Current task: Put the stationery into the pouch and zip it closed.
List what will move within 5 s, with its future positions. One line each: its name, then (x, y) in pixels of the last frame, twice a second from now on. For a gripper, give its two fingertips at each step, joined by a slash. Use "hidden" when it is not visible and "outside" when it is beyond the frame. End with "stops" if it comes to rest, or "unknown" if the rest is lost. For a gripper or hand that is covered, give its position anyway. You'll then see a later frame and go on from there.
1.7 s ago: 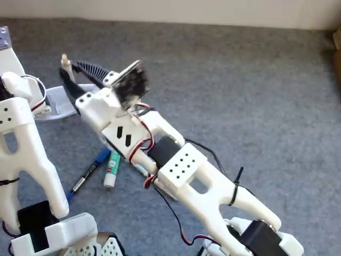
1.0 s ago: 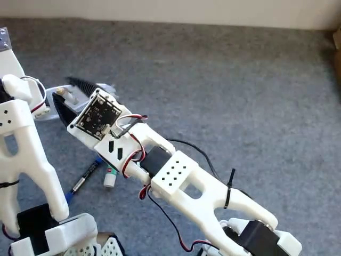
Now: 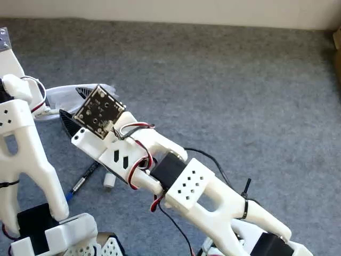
small lavender rectangular case: hidden (170, 171) (170, 171) (170, 171) (170, 171) (170, 171) (170, 171) (170, 172) (170, 170) (170, 153) (161, 138)
right gripper: (60, 110)/(76, 88) (88, 88)/(110, 74) (120, 69)/(144, 59) (151, 97)/(175, 90) (159, 123)/(182, 118) (163, 146)/(184, 142) (164, 163)/(183, 160) (165, 167)/(180, 166) (165, 163)/(177, 163) (165, 148)/(176, 148) (154, 131)/(166, 130)

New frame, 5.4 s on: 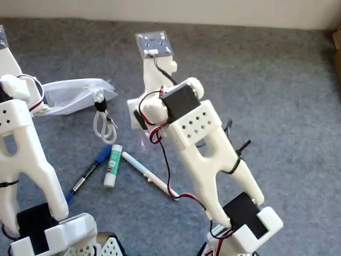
small lavender rectangular case: (149, 132) hidden hidden hidden hidden hidden (82, 80) (83, 81) (72, 78) (65, 80) hidden
right gripper: (141, 121)/(153, 117) (113, 104)/(125, 99) (95, 100)/(107, 93) (85, 105)/(97, 97) (76, 105)/(88, 96) (72, 89)/(84, 80) (70, 79)/(83, 70) (71, 78)/(82, 68) (61, 74)/(72, 63) (55, 76)/(65, 66) (55, 84)/(66, 71)

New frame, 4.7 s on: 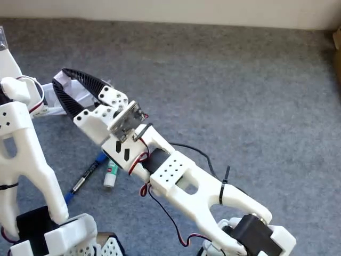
translucent white zipper pouch: (72, 98) (73, 98) (73, 98) (73, 98) (73, 96) (73, 96) (68, 90) stops
left gripper: (43, 106)/(47, 103) (44, 107)/(47, 104) (44, 107)/(47, 104) (44, 107)/(47, 105) (43, 106)/(46, 103) (43, 106)/(46, 103) (35, 102)/(38, 100) stops
right gripper: (54, 79)/(63, 69) (56, 86)/(67, 72) (59, 93)/(71, 76) (63, 93)/(75, 74) (101, 86)/(117, 70) (120, 121)/(138, 105) (131, 159)/(147, 145) (130, 169)/(143, 155) (130, 171)/(142, 158) (131, 171)/(142, 159) (132, 172)/(142, 161)

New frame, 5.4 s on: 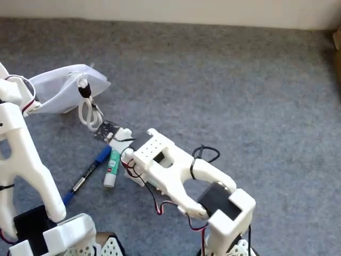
translucent white zipper pouch: (68, 90) (68, 90) (68, 90) (68, 90) (68, 90) (68, 90) (70, 89) (75, 89) (78, 91) stops
pastel blue and white pen: (151, 178) (149, 178) hidden hidden hidden hidden hidden (62, 123) (54, 99) (65, 74) (62, 79)
left gripper: (35, 102)/(38, 100) (35, 102)/(38, 100) (35, 102)/(38, 100) (35, 102)/(38, 100) (35, 102)/(38, 100) (35, 102)/(38, 100) (38, 102)/(41, 99) (46, 100)/(49, 97) (51, 99)/(54, 97) stops
right gripper: (137, 174)/(144, 165) (137, 174)/(143, 167) (136, 170)/(142, 163) (135, 166)/(142, 158) (127, 157)/(134, 149) (109, 141)/(117, 133) (75, 128)/(84, 118) (43, 120)/(53, 106) (38, 96)/(49, 83) (51, 68)/(63, 56) (47, 73)/(59, 62)

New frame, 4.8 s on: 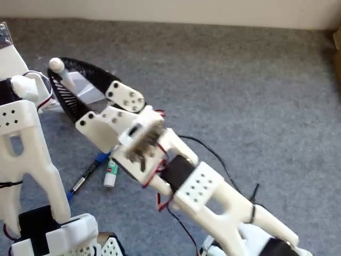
pastel blue and white pen: (63, 75) (60, 84) (61, 83) hidden hidden hidden hidden hidden hidden hidden hidden
green and white glue stick: (113, 166) (113, 166) (113, 166) (113, 166) (113, 166) (113, 166) (113, 166) (113, 166) (113, 166) (115, 169) (119, 174)
left gripper: (51, 99)/(54, 97) (51, 99)/(54, 97) (51, 99)/(54, 97) (48, 101)/(51, 98) (44, 103)/(47, 100) stops
right gripper: (48, 69)/(61, 58) (44, 79)/(56, 69) (46, 78)/(57, 68) (55, 85)/(67, 73) (64, 92)/(77, 78) (87, 108)/(101, 92) (106, 138)/(124, 129) (109, 155)/(128, 153) (108, 158)/(126, 158) (111, 161)/(127, 163) (114, 165)/(129, 168)

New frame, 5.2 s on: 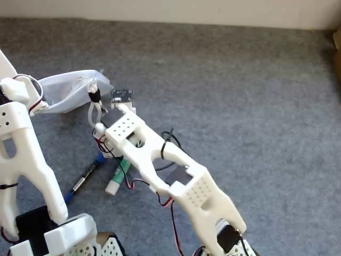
translucent white zipper pouch: (72, 91) (72, 91) (72, 91) (72, 91) (72, 91) (67, 96) (61, 103) (49, 108) (12, 106) (5, 106) (5, 106)
green and white glue stick: (120, 175) (120, 175) (123, 172) (124, 159) (121, 174) (111, 185) (99, 194) (89, 202) (89, 202) (89, 202) (98, 207)
left gripper: (42, 102)/(45, 100) (42, 102)/(45, 100) (42, 102)/(45, 100) (42, 102)/(45, 100) (42, 102)/(45, 100) (37, 103)/(40, 101) (30, 104)/(33, 102) (24, 105)/(27, 102) outside outside outside
right gripper: (116, 166)/(131, 170) (117, 165)/(129, 171) (119, 159)/(132, 163) (120, 146)/(134, 148) (122, 133)/(131, 134) (116, 142)/(124, 141) (107, 156)/(117, 153) (99, 167)/(111, 162) (95, 159)/(111, 158) (92, 156)/(107, 159) (95, 154)/(105, 158)

